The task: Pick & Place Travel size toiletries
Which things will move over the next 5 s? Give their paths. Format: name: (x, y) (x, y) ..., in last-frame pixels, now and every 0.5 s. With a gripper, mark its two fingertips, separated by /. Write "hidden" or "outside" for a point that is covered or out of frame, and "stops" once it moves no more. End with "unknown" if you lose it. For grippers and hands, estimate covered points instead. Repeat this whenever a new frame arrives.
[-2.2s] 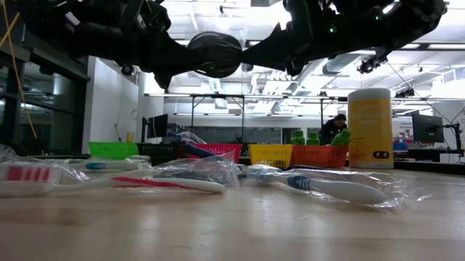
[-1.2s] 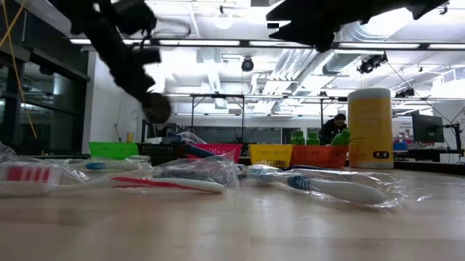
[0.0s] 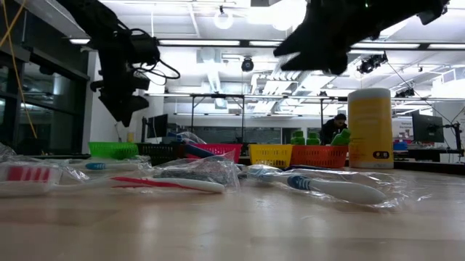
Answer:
blue disposable razor: (310, 170) (310, 170) (310, 170) (310, 170) (310, 166) (314, 145) (290, 98) (259, 51) (238, 37) (232, 37) (233, 37)
robot's left gripper: (119, 120)/(127, 125) (140, 110)/(148, 112) (154, 94)/(160, 94) (154, 97)/(159, 96) (153, 98)/(158, 98) (154, 95)/(159, 94) (177, 93)/(178, 87) (178, 84)/(175, 75) (203, 73)/(200, 59) (243, 64)/(241, 47) (251, 60)/(249, 44)
robot's right gripper: (274, 55)/(281, 69) (297, 103)/(306, 110) (293, 164)/(302, 159) (299, 175)/(307, 172) (302, 179)/(304, 178) (295, 157)/(296, 157) (281, 92)/(282, 93) (247, 44)/(248, 45) (228, 25)/(229, 27) (223, 28)/(223, 29) (223, 26)/(223, 27)

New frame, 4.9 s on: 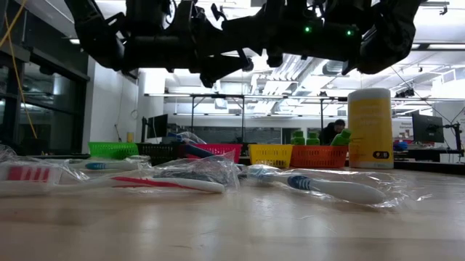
blue disposable razor: (232, 36) (233, 38) (232, 46) (204, 82) (178, 116) (159, 135) (154, 144) hidden hidden hidden hidden
robot's left gripper: (251, 61)/(249, 43) (250, 56)/(250, 54) (249, 64)/(249, 62) (229, 102)/(230, 101) (173, 129)/(174, 129) (157, 135)/(159, 135) (153, 146)/(158, 147) (153, 134)/(157, 134) (166, 118)/(169, 116) (197, 125)/(201, 121) (219, 143)/(223, 141)
robot's right gripper: (223, 26)/(223, 27) (223, 28)/(224, 29) (223, 21)/(229, 32) (243, 27)/(253, 37) (249, 38)/(260, 46) (249, 39)/(260, 47) (249, 39)/(260, 47) (251, 48)/(262, 55) (257, 63)/(265, 69) (273, 68)/(281, 71) (298, 61)/(304, 66)

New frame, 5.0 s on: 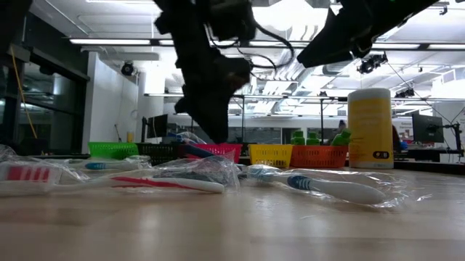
blue disposable razor: (211, 157) (211, 157) (210, 159) (205, 162) (190, 147) (168, 131) (151, 120) (156, 131) (161, 143) hidden hidden
robot's left gripper: (219, 143)/(223, 141) (212, 145)/(227, 140) (209, 163)/(225, 160) (199, 172)/(207, 172) (193, 147)/(195, 148) (158, 100)/(159, 101) (152, 125)/(154, 125) (163, 135)/(164, 135) (159, 144)/(163, 145) (149, 133)/(152, 133) (100, 132)/(103, 132)
robot's right gripper: (298, 61)/(304, 66) (302, 66)/(307, 70) (303, 67)/(308, 72) (304, 69)/(309, 74) (305, 70)/(310, 75) (309, 76)/(314, 80) stops

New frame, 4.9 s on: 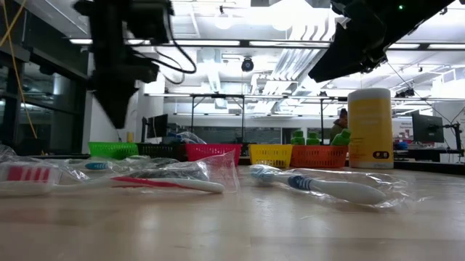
blue disposable razor: hidden hidden hidden hidden hidden hidden hidden (143, 102) (158, 129) hidden hidden
robot's left gripper: (119, 128)/(122, 128) (42, 133)/(45, 132) outside outside outside outside (49, 103)/(50, 103) (144, 101)/(145, 101) (156, 130)/(158, 130) (154, 140)/(159, 140) (142, 133)/(148, 133)

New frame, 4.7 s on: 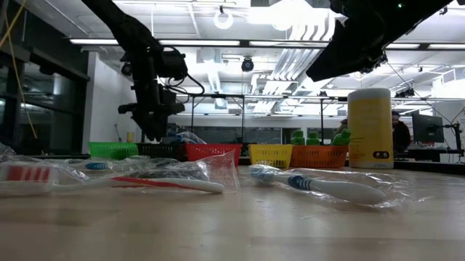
wrapped white and teal toothbrush: (103, 165) (103, 165) (103, 165) (103, 165) (103, 165) (103, 165) (103, 164) (130, 140) (188, 103) (211, 105) (210, 119)
robot's left gripper: (152, 140)/(158, 141) (129, 127)/(132, 127) (78, 144)/(75, 146) (71, 157)/(66, 160) (89, 154)/(86, 157) (98, 162)/(95, 165) (89, 172)/(87, 174) (114, 153)/(114, 153) (191, 96)/(191, 97) (213, 113)/(214, 114) (217, 129)/(218, 129)

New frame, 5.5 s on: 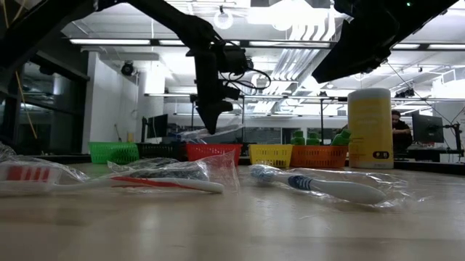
wrapped white and teal toothbrush: (210, 132) (208, 139) (207, 144) stops
robot's left gripper: (209, 133)/(210, 133) (204, 133)/(207, 135) (206, 122)/(208, 123) (202, 117)/(208, 119) (166, 96)/(169, 99) (86, 87)/(89, 91) (94, 84)/(96, 85) (107, 96)/(106, 93) (116, 98)/(116, 96) stops
robot's right gripper: (314, 77)/(317, 82) (314, 77)/(317, 82) (314, 78)/(318, 82) (318, 83)/(322, 87) (330, 82)/(331, 86) (329, 77)/(330, 83) (308, 38)/(311, 61) (304, 32)/(304, 56) (273, 75)/(282, 91) (269, 132)/(285, 138) (279, 144)/(295, 149)

